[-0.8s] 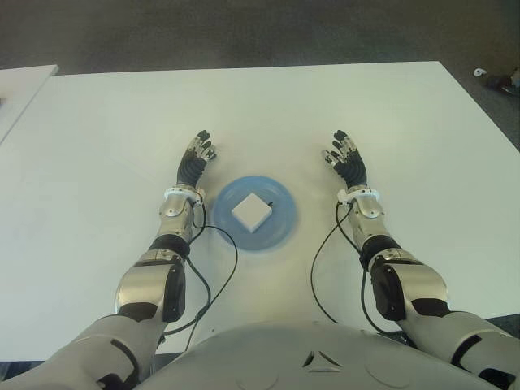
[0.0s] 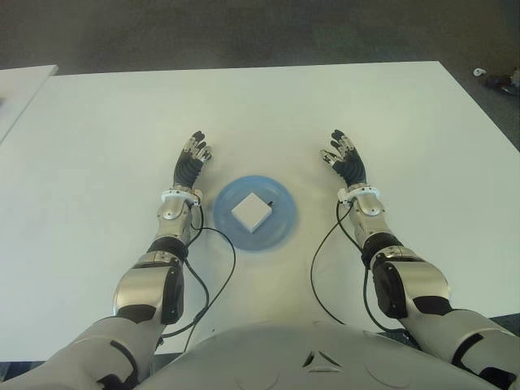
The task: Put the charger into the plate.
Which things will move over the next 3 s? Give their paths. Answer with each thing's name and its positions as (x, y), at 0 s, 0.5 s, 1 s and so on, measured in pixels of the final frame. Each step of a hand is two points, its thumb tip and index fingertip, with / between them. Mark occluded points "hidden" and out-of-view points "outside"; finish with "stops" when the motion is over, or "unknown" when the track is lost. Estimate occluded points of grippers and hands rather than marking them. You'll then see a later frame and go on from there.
right robot hand: (322, 151)/(336, 130) (319, 151)/(332, 130) (316, 150)/(329, 130) (316, 145)/(329, 127) stops

